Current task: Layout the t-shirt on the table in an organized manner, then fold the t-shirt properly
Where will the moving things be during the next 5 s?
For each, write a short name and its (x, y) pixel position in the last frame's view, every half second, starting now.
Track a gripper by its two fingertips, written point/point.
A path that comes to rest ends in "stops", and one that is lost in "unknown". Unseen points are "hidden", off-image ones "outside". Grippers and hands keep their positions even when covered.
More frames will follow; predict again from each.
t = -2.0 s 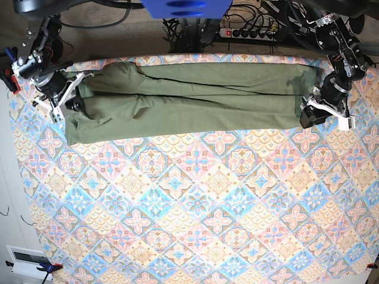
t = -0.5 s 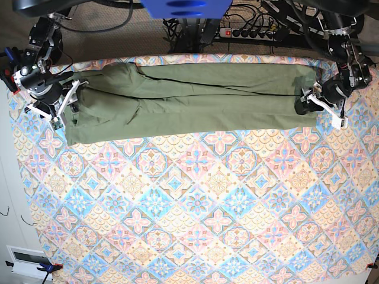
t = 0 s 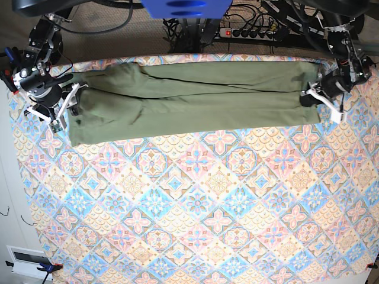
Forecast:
olive green t-shirt: (191, 98) (223, 106) (206, 106) (200, 105) stops
robot's left gripper: (303, 98)/(301, 99) (338, 119)/(337, 119) (293, 112)/(292, 112) (268, 111)/(267, 111) (259, 110)/(250, 110) (276, 115)/(264, 114) (288, 114)/(275, 112) (288, 114)/(275, 112) (288, 114)/(275, 112) (288, 114)/(275, 112) (288, 110)/(275, 109)
robot's right gripper: (74, 108)/(63, 112) (74, 108)/(63, 112) (74, 111)/(62, 116) (78, 110)/(66, 115) (79, 110)/(68, 115) (81, 108)/(70, 114) (111, 110)/(100, 117) (120, 110)/(107, 115) (122, 102)/(108, 107) (122, 103)/(102, 109) (120, 107)/(101, 112)

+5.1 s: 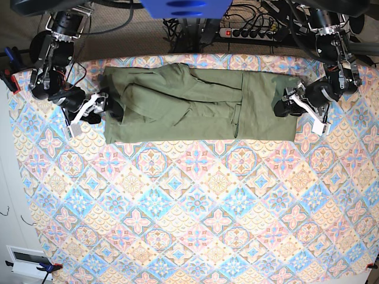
olive green t-shirt: (200, 105) (200, 105) (200, 105) (200, 105) (200, 105) (198, 105) (196, 105) (175, 111) (179, 113) (194, 113) (202, 112)
robot's left gripper: (288, 108)/(275, 108) (288, 109)/(275, 108) (288, 114)/(275, 113) (288, 114)/(275, 113) (289, 117)/(275, 117) (289, 121)/(276, 120) (289, 124)/(276, 123) (290, 128)/(287, 128) (280, 115)/(279, 115) (253, 113)/(252, 113) (247, 114)/(246, 114)
robot's right gripper: (121, 109)/(102, 113) (126, 106)/(108, 110) (140, 103)/(123, 109) (137, 103)/(119, 108) (135, 98)/(116, 103) (139, 97)/(128, 100) (123, 104)/(122, 104) (94, 119)/(93, 119) (124, 124)/(123, 124) (168, 122)/(166, 123) (198, 123)/(197, 124)

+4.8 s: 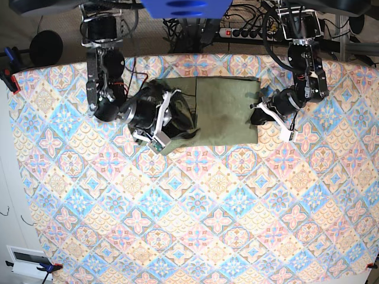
robot's left gripper: (251, 114)/(251, 114) (240, 115)/(240, 115) (236, 113)/(236, 113) (236, 113)/(236, 112) (236, 113)/(236, 113) (235, 113)/(235, 113) (235, 113)/(235, 113) (236, 113)/(236, 113) (260, 109)/(259, 109) (248, 96)/(239, 91) (239, 104)/(225, 95)
robot's right gripper: (188, 118)/(187, 120) (220, 107)/(219, 108) (232, 116)/(231, 119) (197, 112)/(190, 124) (138, 119)/(126, 129) (161, 118)/(151, 129) (207, 99)/(201, 113) (217, 102)/(212, 117) (220, 102)/(216, 117) (191, 114)/(184, 129) (175, 125)/(166, 139)

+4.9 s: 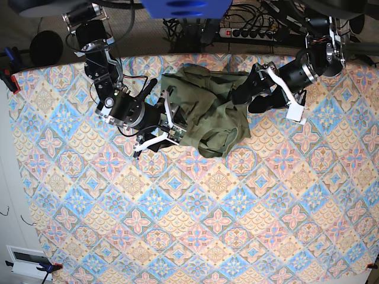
robot's left gripper: (246, 103)/(232, 94) (217, 109)/(203, 100) (220, 85)/(219, 85) (224, 82)/(224, 82) (213, 92)/(191, 74) (207, 87)/(199, 81) (218, 92)/(217, 92) (241, 80)/(241, 80) (253, 81)/(253, 81) (248, 62)/(248, 62) (250, 51)/(247, 50)
robot's right gripper: (177, 124)/(169, 138) (172, 127)/(164, 141) (161, 135)/(151, 148) (160, 137)/(154, 145) (149, 137)/(143, 144) (150, 138)/(144, 145) (150, 138)/(144, 145) (150, 138)/(144, 145) (150, 138)/(144, 145) (152, 137)/(146, 144) (156, 135)/(150, 142)

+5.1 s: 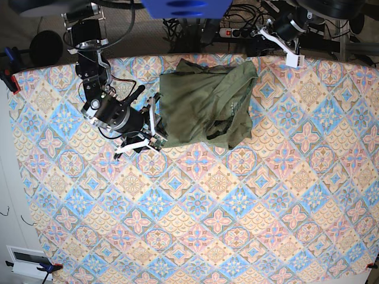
olive green t-shirt: (206, 104) (206, 104) (206, 104) (206, 104) (210, 107) (217, 107) (218, 107) (217, 107) (216, 108) (216, 108) (211, 114)
robot's left gripper: (251, 49)/(244, 49) (271, 72)/(256, 69) (261, 121)/(245, 116) (233, 130)/(217, 122) (245, 144)/(244, 143) (272, 128)/(271, 128) (269, 130)/(256, 128) (243, 98)/(233, 93) (236, 64)/(226, 59) (238, 71)/(227, 66) (240, 96)/(230, 92)
robot's right gripper: (161, 132)/(155, 139) (179, 119)/(175, 127) (192, 95)/(189, 103) (190, 94)/(188, 101) (189, 92)/(186, 100) (189, 92)/(186, 100) (200, 85)/(198, 94) (178, 117)/(175, 126) (172, 147)/(170, 150) (191, 151)/(190, 154) (169, 133)/(168, 136)

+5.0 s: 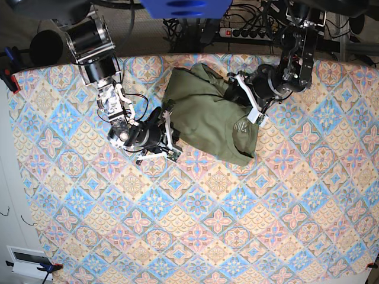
olive green t-shirt: (211, 114) (191, 125) (176, 141) (177, 142) (177, 142) (177, 142) (177, 142) (178, 139) (180, 135) stops
robot's left gripper: (240, 96)/(230, 92) (221, 130)/(211, 125) (222, 167)/(212, 163) (272, 138)/(264, 141) (275, 131)/(266, 133) (260, 144)/(251, 145) (208, 170)/(199, 170) (194, 172)/(184, 172) (200, 197)/(190, 197) (257, 165)/(249, 167) (265, 133)/(265, 133)
robot's right gripper: (169, 133)/(168, 136) (144, 117)/(142, 119) (126, 125)/(125, 127) (185, 134)/(183, 136) (196, 141)/(195, 143) (221, 125)/(219, 128) (187, 123)/(185, 125) (190, 104)/(188, 106) (197, 95)/(196, 98) (204, 122)/(202, 124) (227, 117)/(226, 119)

